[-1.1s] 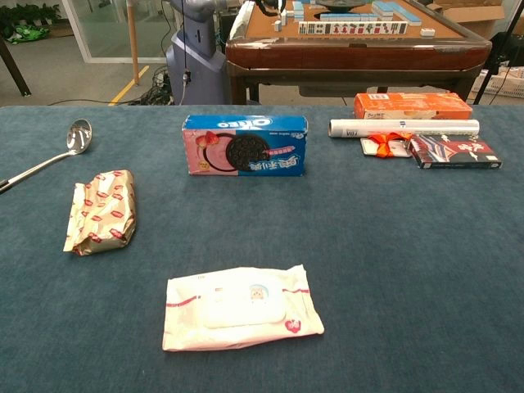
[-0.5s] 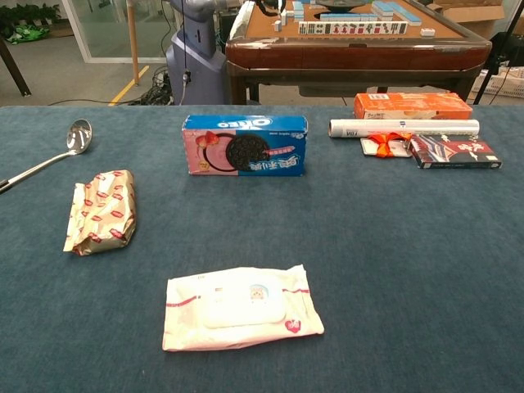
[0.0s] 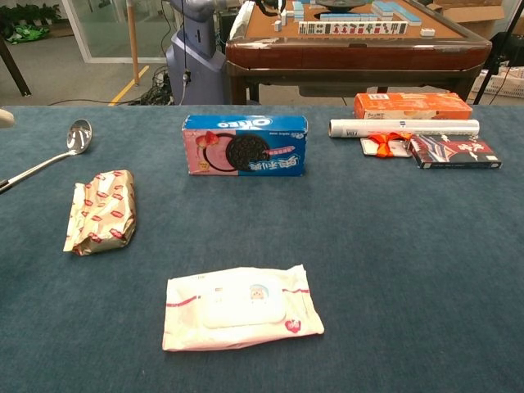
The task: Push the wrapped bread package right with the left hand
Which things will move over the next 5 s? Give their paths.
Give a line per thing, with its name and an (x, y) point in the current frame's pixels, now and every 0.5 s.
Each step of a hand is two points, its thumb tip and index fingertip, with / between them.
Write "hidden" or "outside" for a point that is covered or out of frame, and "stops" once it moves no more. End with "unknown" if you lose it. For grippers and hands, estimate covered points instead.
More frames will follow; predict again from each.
gold wrapped bread package: (102, 213) (102, 213) (102, 213) (102, 213) (103, 213) (106, 213) (127, 217) (158, 222) (180, 225) (196, 227) (212, 227)
left robot hand: (0, 213)/(14, 121) (30, 213)/(65, 124) (60, 207)/(90, 127) (79, 209)/(111, 133) (75, 208)/(108, 137) (83, 207)/(116, 137) (107, 208)/(144, 138) (136, 213)/(175, 140) (158, 215)/(194, 146) (174, 215)/(207, 154) (191, 216)/(218, 165)

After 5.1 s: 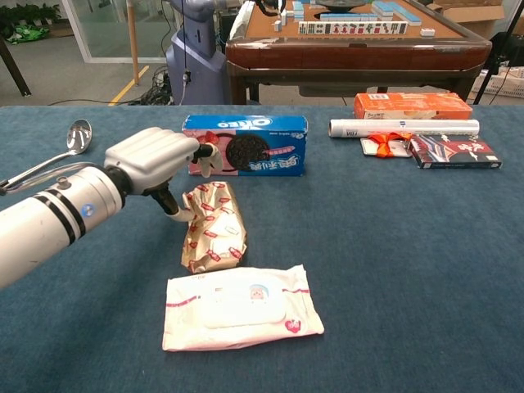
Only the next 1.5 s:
gold wrapped bread package: (215, 228) (232, 228) stops
left robot hand: (194, 216)/(220, 167) (201, 209)/(230, 157) (119, 197)/(155, 128) (0, 209)/(36, 141)

